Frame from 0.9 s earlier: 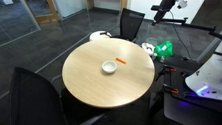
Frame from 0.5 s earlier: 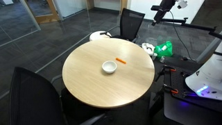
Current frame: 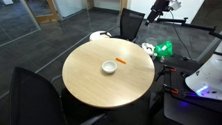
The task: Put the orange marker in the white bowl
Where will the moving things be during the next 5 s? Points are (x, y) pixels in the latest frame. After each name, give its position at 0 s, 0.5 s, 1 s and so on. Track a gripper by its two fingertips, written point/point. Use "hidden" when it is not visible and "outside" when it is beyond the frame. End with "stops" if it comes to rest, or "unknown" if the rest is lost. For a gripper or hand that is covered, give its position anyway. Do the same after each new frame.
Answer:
orange marker: (121, 61) (121, 61) (121, 61) (121, 61) (121, 61) (121, 61) (121, 61) (121, 61) (121, 61) (121, 56) (121, 50)
gripper: (150, 22)/(146, 25) (138, 29)/(133, 33) (131, 37)/(126, 42) (126, 45)/(122, 50) (124, 50)/(120, 55) (122, 54)/(118, 59) (122, 56)/(118, 61) (121, 59)/(119, 62) (120, 60)/(119, 61) (121, 56)/(120, 57) (120, 49)/(119, 50)

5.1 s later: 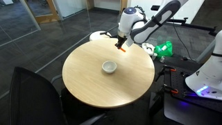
orange marker: (120, 48) (117, 49) (115, 51) (113, 54) (111, 57) (109, 60) (110, 63) (108, 66) (107, 66) (109, 65) (109, 65)
gripper: (119, 47)/(118, 48) (117, 47)/(115, 48) (114, 49)/(113, 51) (112, 53)/(111, 54) (110, 57)/(109, 58) (108, 59)/(107, 60) (109, 62)/(107, 63) (110, 61)/(106, 65) (112, 55)/(105, 61) (119, 50)/(112, 55) (129, 44)/(122, 49)

